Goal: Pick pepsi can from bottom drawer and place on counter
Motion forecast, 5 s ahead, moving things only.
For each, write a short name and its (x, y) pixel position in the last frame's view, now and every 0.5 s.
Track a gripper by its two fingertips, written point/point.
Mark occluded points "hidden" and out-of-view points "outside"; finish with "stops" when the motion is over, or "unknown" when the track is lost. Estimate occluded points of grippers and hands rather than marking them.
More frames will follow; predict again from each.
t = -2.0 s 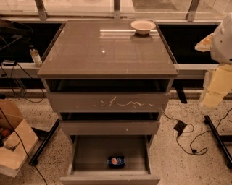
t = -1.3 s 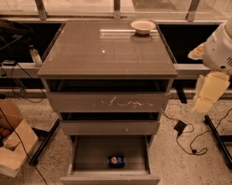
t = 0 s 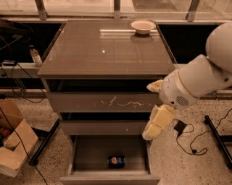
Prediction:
robot gripper with yellow fingers: (147, 87)/(145, 138) (141, 100)/(131, 143) (135, 108)/(122, 146) (129, 114)/(115, 147) (124, 120)/(109, 148) (120, 123)/(105, 150) (117, 127)/(103, 151) (119, 132)/(105, 155) (122, 138)/(109, 158) (122, 138)/(109, 158) (123, 141)/(109, 160)

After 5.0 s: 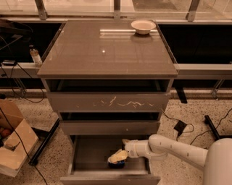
blue pepsi can: (116, 162) (116, 162) (116, 162) (116, 162) (116, 162) (115, 162) (116, 164) (114, 161) (112, 157) (112, 150) (113, 142)
robot gripper with yellow fingers: (123, 141)/(109, 160) (122, 141)/(109, 161) (121, 142)/(109, 162) (121, 146)/(109, 165) (119, 149)/(108, 168) (117, 154)/(109, 168) (115, 159)/(110, 167) (112, 154)/(108, 165) (111, 149)/(105, 160) (111, 142)/(105, 155) (110, 132)/(107, 150)

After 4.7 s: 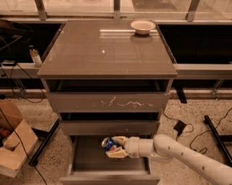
blue pepsi can: (112, 147) (113, 139) (111, 128) (109, 114) (109, 95) (107, 73) (101, 50) (100, 39) (102, 37) (103, 38) (104, 39)
robot gripper with yellow fingers: (112, 139)/(106, 154) (110, 129)/(107, 148) (107, 116)/(106, 137) (104, 102)/(103, 125) (103, 82)/(104, 107) (102, 60)/(104, 85) (94, 37)/(100, 61) (94, 27)/(98, 50) (96, 26)/(100, 47) (99, 18)/(101, 49) (102, 10)/(101, 51)

